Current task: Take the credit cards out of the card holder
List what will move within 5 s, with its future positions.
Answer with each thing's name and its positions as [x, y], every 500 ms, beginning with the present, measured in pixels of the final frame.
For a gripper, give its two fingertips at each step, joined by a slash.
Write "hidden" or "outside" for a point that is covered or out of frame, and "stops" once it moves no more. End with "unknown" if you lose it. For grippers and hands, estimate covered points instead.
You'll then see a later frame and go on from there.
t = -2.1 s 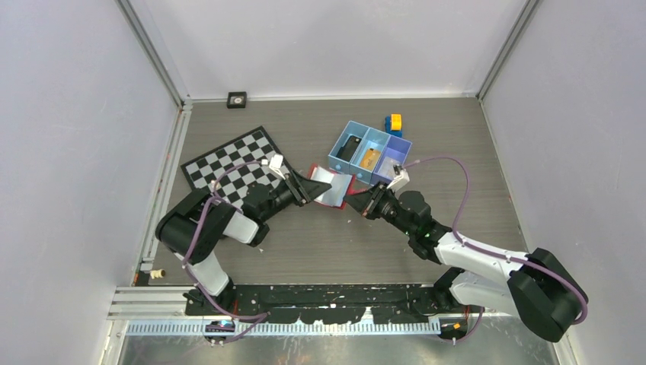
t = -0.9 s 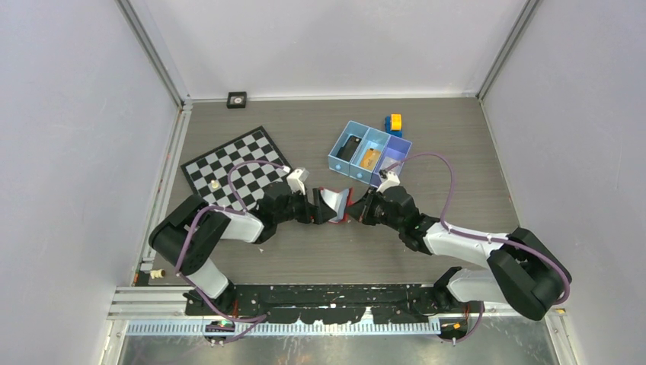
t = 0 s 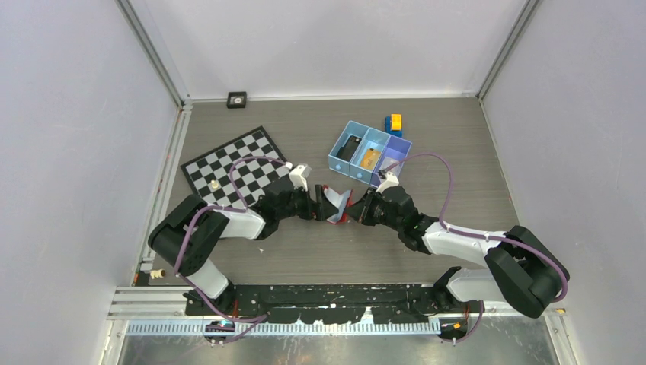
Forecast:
orange credit card with black stripe: hidden hidden [343, 207] [340, 205] [337, 201] [341, 201] [346, 202] [343, 197] [340, 193] stops
robot's left gripper: [321, 207]/[338, 209] [322, 209]/[329, 210] [322, 211]/[325, 211] [322, 212]/[325, 212] [323, 213]/[326, 213] [303, 203]/[319, 205] [284, 207]/[308, 208] [298, 199]/[318, 203] [303, 197]/[322, 202] [309, 199]/[326, 203] [315, 199]/[330, 202]
robot's right gripper: [346, 210]/[347, 210] [346, 210]/[348, 210] [340, 211]/[355, 213] [337, 208]/[346, 210] [337, 205]/[339, 206] [348, 203]/[351, 203] [350, 204]/[353, 204] [347, 200]/[350, 200] [344, 197]/[347, 196] stops

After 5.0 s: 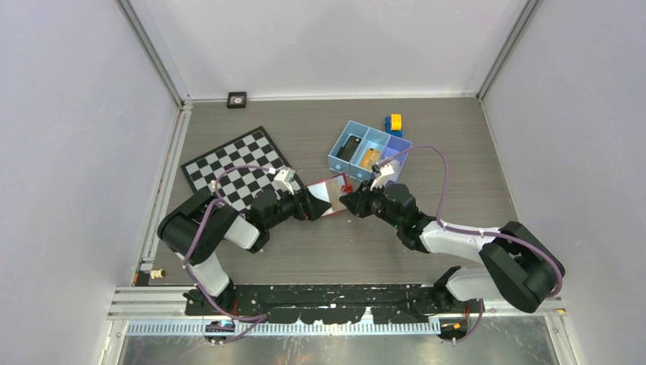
orange credit card with black stripe: [336, 193] [334, 195] [333, 198] [332, 199] [332, 200] [331, 200] [332, 201] [333, 201] [334, 203] stops
robot's left gripper: [315, 199]/[330, 202] [322, 199]/[323, 199] [321, 201]/[322, 201] [320, 202]/[321, 202] [320, 202]/[321, 203] [319, 203]/[321, 204] [319, 203]/[320, 204] [321, 205]/[322, 205] [324, 206]/[325, 206] [326, 207]/[327, 208] [321, 205]/[330, 210]
robot's right gripper: [341, 198]/[344, 197] [340, 199]/[344, 198] [341, 201]/[345, 200] [341, 202]/[343, 202] [341, 203]/[344, 202] [340, 203]/[343, 202] [336, 204]/[343, 202] [331, 207]/[342, 205] [325, 208]/[340, 204] [331, 208]/[336, 206] [333, 208]/[337, 207]

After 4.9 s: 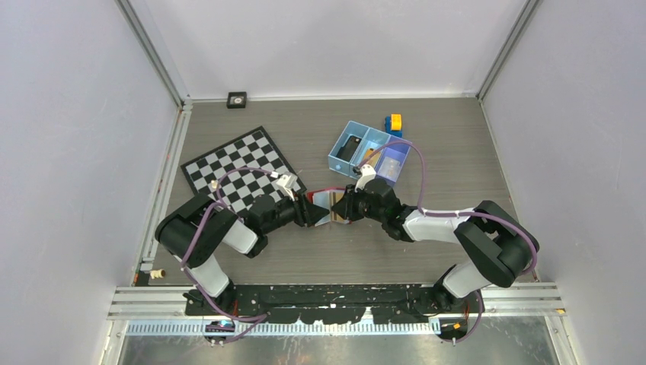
robot's left gripper: [322, 206]/[329, 209] [318, 204]/[332, 212] [322, 207]/[322, 207] [319, 206]/[319, 206] [319, 205]/[319, 205] [320, 210]/[321, 210] [322, 212]/[322, 212] [323, 212]/[323, 212] [322, 208]/[322, 208] [317, 205]/[317, 205] [310, 206]/[310, 206]
robot's right gripper: [333, 208]/[337, 207] [334, 208]/[337, 207] [335, 209]/[338, 208] [351, 195]/[363, 194] [338, 214]/[346, 212] [330, 212]/[336, 210] [329, 204]/[333, 203] [331, 209]/[333, 209] [333, 207]/[333, 206] stops

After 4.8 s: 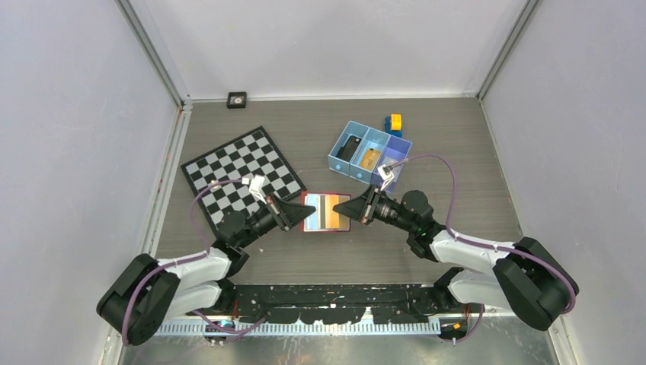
red card holder: [326, 212] [315, 213] [308, 215] [311, 217] [314, 218] [314, 220] [314, 221] [314, 221] [316, 220] [315, 216] [315, 210]
orange credit card with black stripe: [336, 212] [339, 208] [346, 201] [368, 176] [374, 157] [370, 154] [368, 154] [370, 158] hidden hidden [372, 159]
robot's left gripper: [313, 206]/[313, 206] [304, 206]/[305, 206] [303, 209]/[304, 209] [303, 211]/[304, 211] [303, 212]/[304, 212] [302, 215]/[303, 215] [302, 215]/[303, 215] [302, 215]/[303, 215] [304, 214]/[304, 215] [307, 210]/[307, 210] [308, 204]/[308, 204]
robot's right gripper: [335, 206]/[335, 206] [342, 202]/[342, 202] [352, 200]/[352, 200] [373, 173]/[373, 173] [381, 148]/[381, 148] [375, 151]/[375, 151] [369, 148]/[370, 149] [369, 145]/[377, 149] [351, 163]/[367, 167] [340, 198]/[358, 199] [339, 204]/[354, 206]

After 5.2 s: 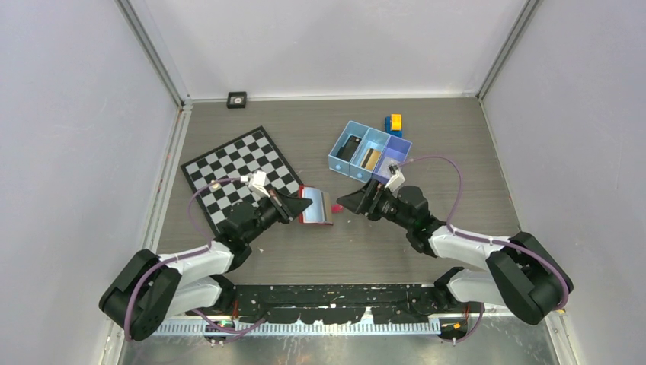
red card holder: [316, 206] [318, 196] [318, 189] [320, 186] [325, 183] [330, 186] [332, 194] [335, 201] [335, 202] [330, 201] [325, 201]
robot's left gripper: [309, 199]/[310, 199] [312, 190]/[312, 190] [312, 182]/[312, 182] [314, 179]/[314, 179] [313, 177]/[313, 177] [315, 179]/[315, 179] [304, 188]/[311, 188] [295, 198]/[305, 198] [289, 201]/[308, 200] [300, 206]/[319, 204] [315, 200]/[319, 200]
robot's right gripper: [338, 200]/[351, 204] [339, 198]/[350, 205] [338, 190]/[344, 202] [334, 185]/[335, 199] [342, 184]/[342, 190] [345, 189]/[345, 191] [349, 197]/[350, 197] [350, 203]/[351, 203] [351, 204]/[353, 205] [344, 203]/[346, 204] [338, 203]/[340, 203]

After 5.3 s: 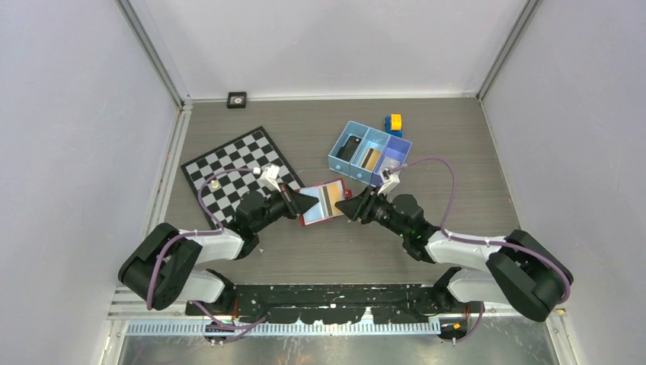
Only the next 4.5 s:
robot's left gripper: [316, 198]/[317, 198] [321, 201]/[321, 201] [320, 200]/[321, 200] [298, 195]/[309, 195] [302, 200]/[308, 202] [323, 209]/[326, 210] stops

